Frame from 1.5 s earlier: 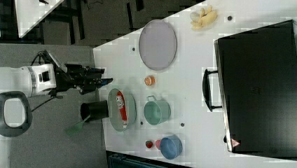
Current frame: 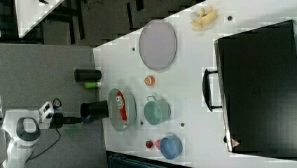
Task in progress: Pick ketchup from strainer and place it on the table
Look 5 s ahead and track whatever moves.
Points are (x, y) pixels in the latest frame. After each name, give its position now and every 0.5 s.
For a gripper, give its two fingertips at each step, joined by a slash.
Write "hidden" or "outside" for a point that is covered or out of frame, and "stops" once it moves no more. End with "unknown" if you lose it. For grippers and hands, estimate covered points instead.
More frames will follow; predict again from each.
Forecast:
red ketchup bottle: (121, 108) (121, 108) (121, 108) (119, 108) (118, 107) (99, 107) (105, 92) (111, 77) (142, 64) (157, 71) (167, 83)
black robot gripper: (93, 120)/(87, 119) (103, 114)/(97, 113) (125, 110)/(120, 109) (125, 109)/(120, 109) (125, 109)/(119, 109) (107, 111)/(101, 110) (114, 97)/(108, 95) (121, 83)/(114, 81) (152, 73)/(145, 71) (164, 78)/(156, 76) (171, 85)/(163, 84)

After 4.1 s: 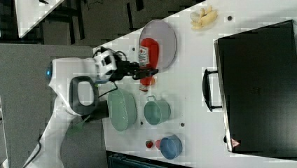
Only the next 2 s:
red ketchup bottle: (148, 62) (158, 73) (168, 85) (179, 97) (179, 97)
black robot gripper: (158, 71)/(151, 69) (165, 79)/(157, 77) (172, 87)/(164, 85) (178, 94)/(170, 93) (145, 83)/(133, 76)

